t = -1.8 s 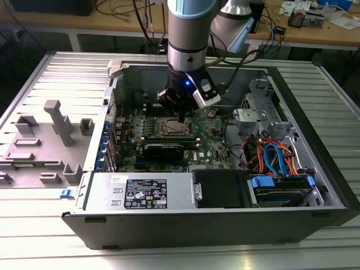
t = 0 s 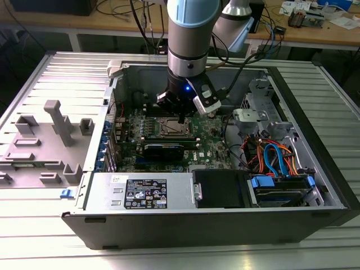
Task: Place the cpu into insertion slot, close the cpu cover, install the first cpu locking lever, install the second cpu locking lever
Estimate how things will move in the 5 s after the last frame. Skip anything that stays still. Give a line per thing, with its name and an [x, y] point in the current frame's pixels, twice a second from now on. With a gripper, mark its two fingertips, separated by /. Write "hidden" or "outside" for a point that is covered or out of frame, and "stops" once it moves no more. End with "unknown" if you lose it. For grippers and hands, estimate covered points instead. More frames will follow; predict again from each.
gripper: [181, 121]/[181, 121] [181, 121]/[181, 121] [181, 123]/[180, 123] [179, 126]/[179, 126] [178, 128]/[177, 128] [175, 130]/[174, 130] stops

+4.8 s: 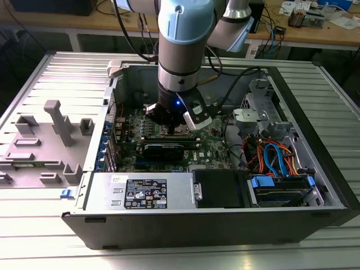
gripper: [172, 132]/[171, 132] [173, 131]/[173, 131] [173, 130]/[173, 130] [169, 131]/[169, 131] [166, 133]/[166, 133] [164, 134]/[164, 134] stops

